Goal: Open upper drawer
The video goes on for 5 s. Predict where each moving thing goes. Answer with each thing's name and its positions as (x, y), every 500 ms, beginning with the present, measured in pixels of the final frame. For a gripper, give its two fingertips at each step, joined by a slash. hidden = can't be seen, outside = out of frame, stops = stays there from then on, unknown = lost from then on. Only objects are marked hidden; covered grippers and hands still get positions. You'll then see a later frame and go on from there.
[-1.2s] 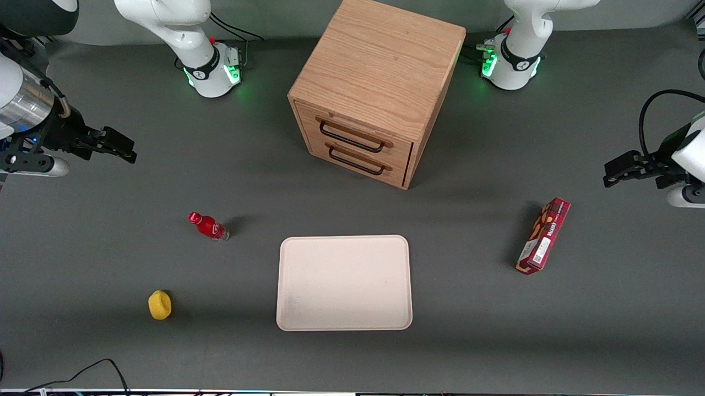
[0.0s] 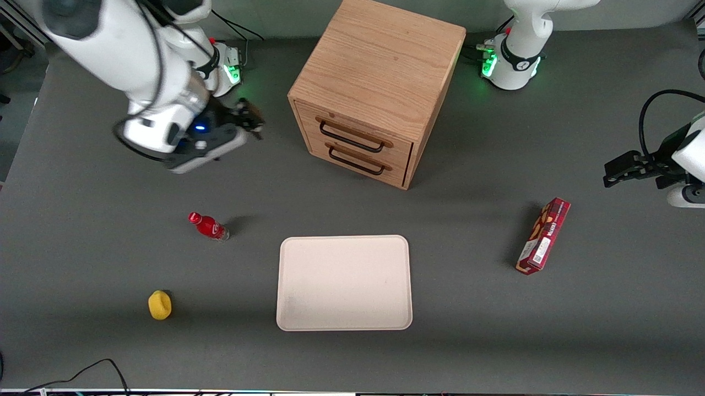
upper wooden drawer with black handle: (373, 95) (373, 95) (373, 95) (373, 95) (373, 95) (370, 101) (362, 120) (352, 141) (342, 162) (335, 175) (334, 177)
gripper: (221, 157)/(260, 137) (296, 176)/(319, 143) (327, 167)/(340, 133) (335, 164)/(345, 131) (339, 169)/(348, 136) (338, 181)/(348, 148) (325, 201)/(337, 169) (307, 227)/(321, 195) (291, 250)/(309, 218) (280, 263)/(300, 231) (262, 272)/(289, 238)

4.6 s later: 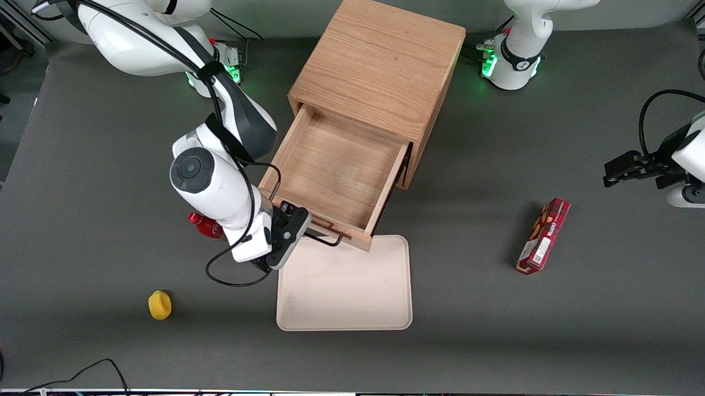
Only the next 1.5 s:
gripper: (280, 264)/(300, 231) (252, 272)/(280, 237) (144, 226)/(180, 202) (74, 160)/(117, 157)

